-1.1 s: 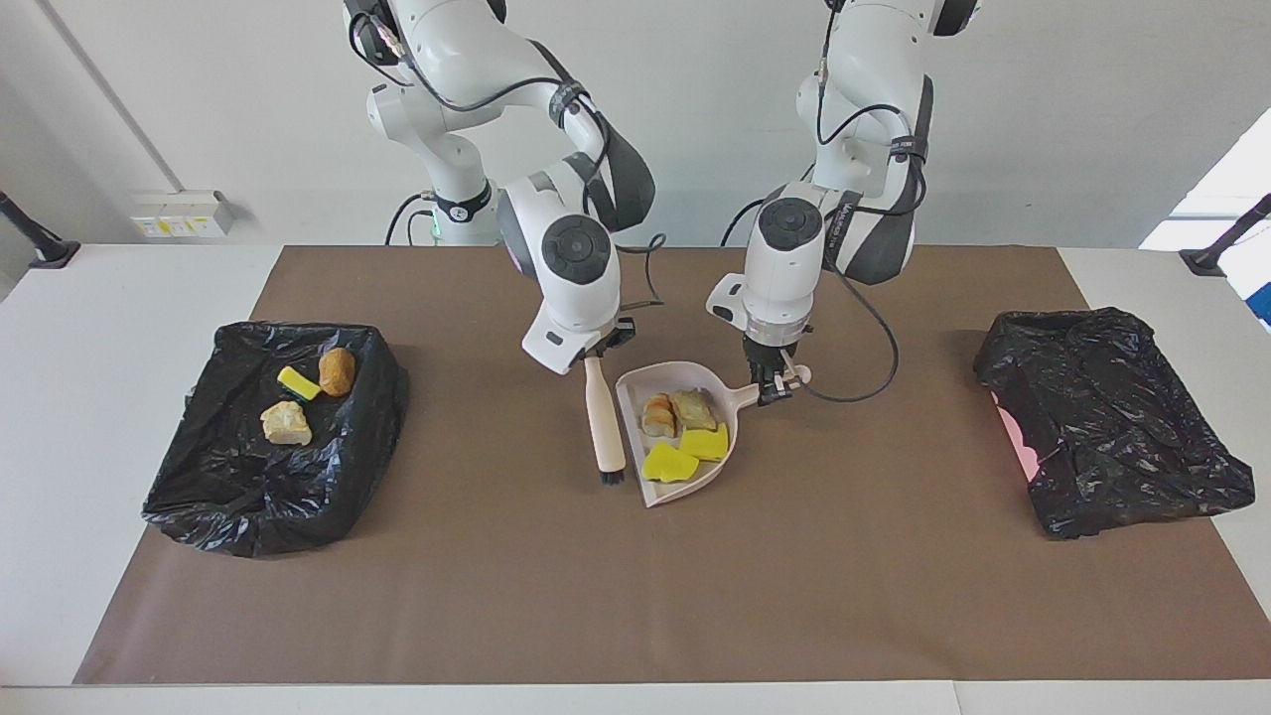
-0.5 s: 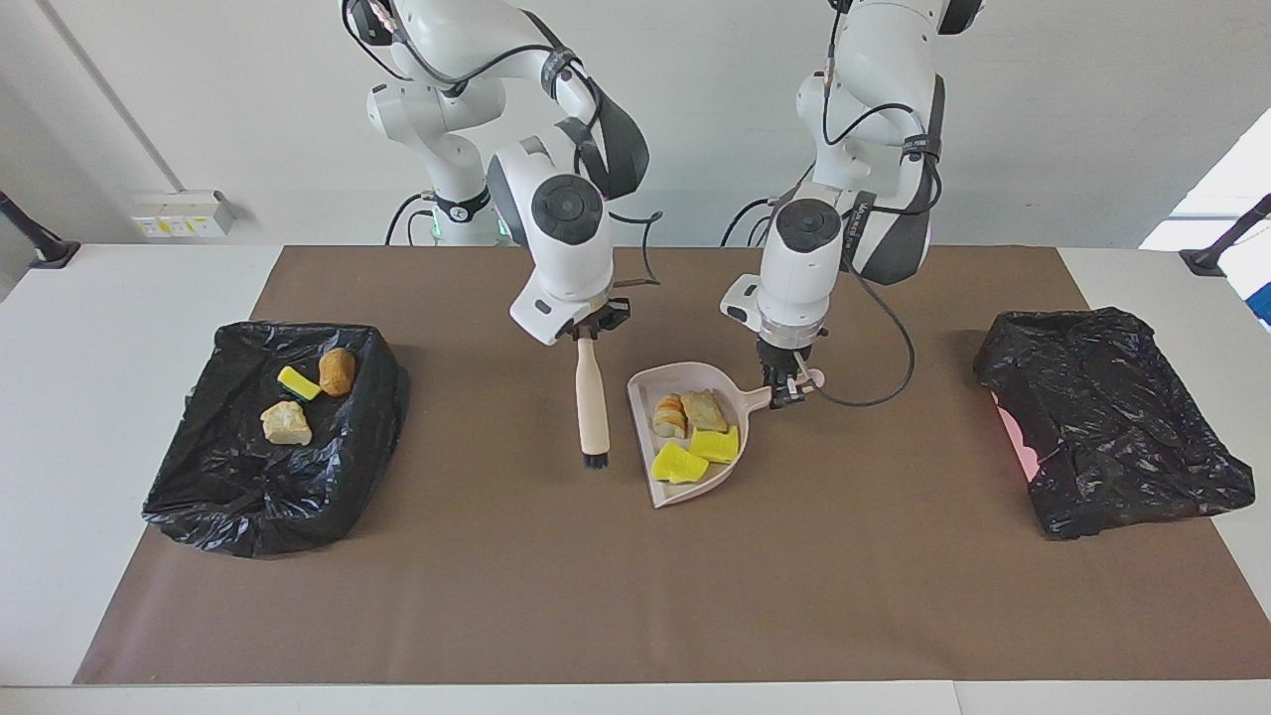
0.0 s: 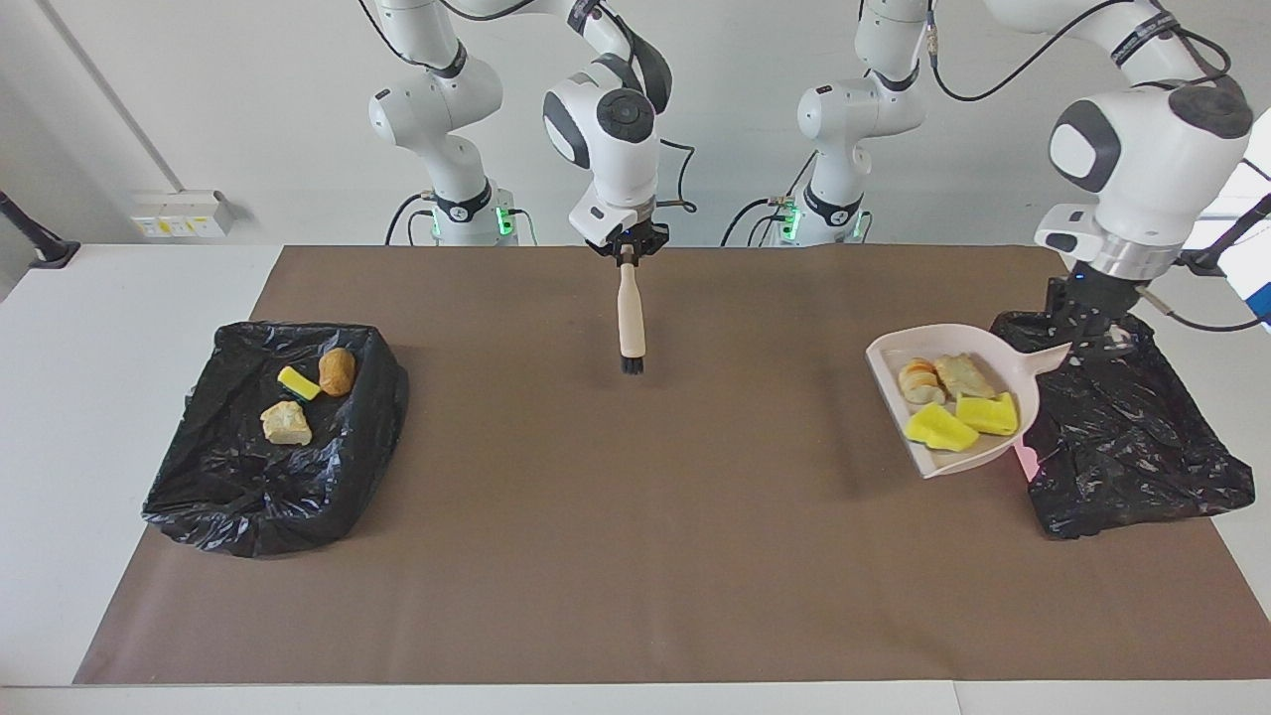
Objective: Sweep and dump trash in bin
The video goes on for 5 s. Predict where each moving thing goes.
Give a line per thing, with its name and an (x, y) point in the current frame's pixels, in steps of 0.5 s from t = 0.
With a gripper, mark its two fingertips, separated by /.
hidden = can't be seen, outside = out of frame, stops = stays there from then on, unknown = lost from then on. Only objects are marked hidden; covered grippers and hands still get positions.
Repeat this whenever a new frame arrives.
pink dustpan: (957, 395) (1122, 368) (1186, 340) (1193, 330) (1195, 327) (1115, 358) (1003, 392) (939, 405) (774, 448) (681, 479) (657, 490)
yellow sponge piece: (939, 427) (1122, 400) (1167, 379) (1137, 393) (1140, 405) stops
yellow sponge piece: (987, 413) (1163, 375) (1214, 349) (1168, 355) (1116, 362) hidden (1116, 362) stops
golden bread roll: (919, 381) (1078, 360) (1124, 345) (1085, 359) (1057, 371) (1057, 371) hidden (1057, 371) stops
tan bread slice piece: (963, 377) (1121, 347) (1167, 324) (1125, 334) (1080, 357) (1080, 357) hidden (1080, 357) stops
robot's left gripper: (1091, 345)/(1105, 361) (1238, 284)/(1262, 295) outside outside outside (1197, 268)/(1220, 280) (1009, 311)/(1032, 319) (844, 337)/(865, 342) (707, 370)/(727, 373) (665, 403)/(684, 405) (645, 416)/(664, 417)
robot's right gripper: (621, 258)/(635, 257) (629, 255)/(641, 254) (629, 261)/(641, 261) (630, 263)/(643, 262) (619, 277)/(667, 276) (570, 320)/(624, 322) (478, 341)/(535, 348) (404, 302)/(467, 309) (353, 250)/(420, 260) (277, 206)/(348, 215) (253, 195)/(325, 201)

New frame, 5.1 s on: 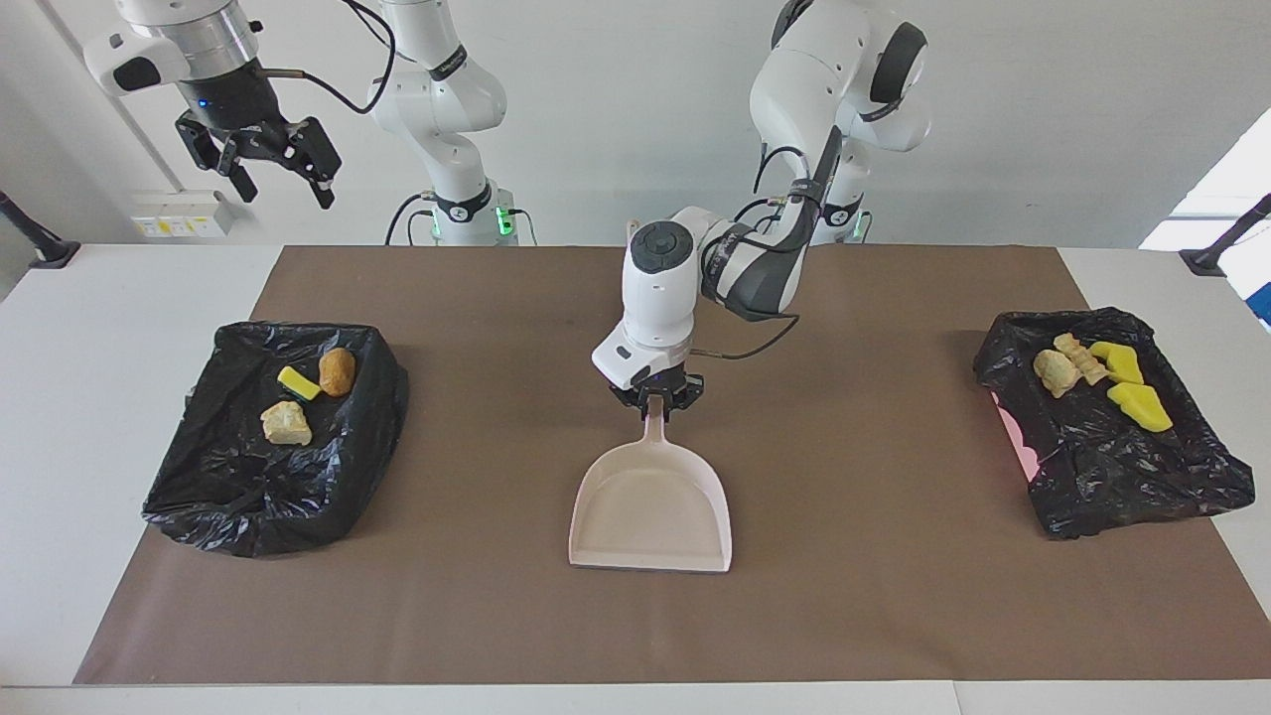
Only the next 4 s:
robot's left gripper: (644, 416)/(663, 417) (638, 408)/(690, 410) (762, 353)/(826, 357) (922, 315)/(995, 324) (999, 244)/(1075, 252) (1000, 218)/(1077, 227) stops

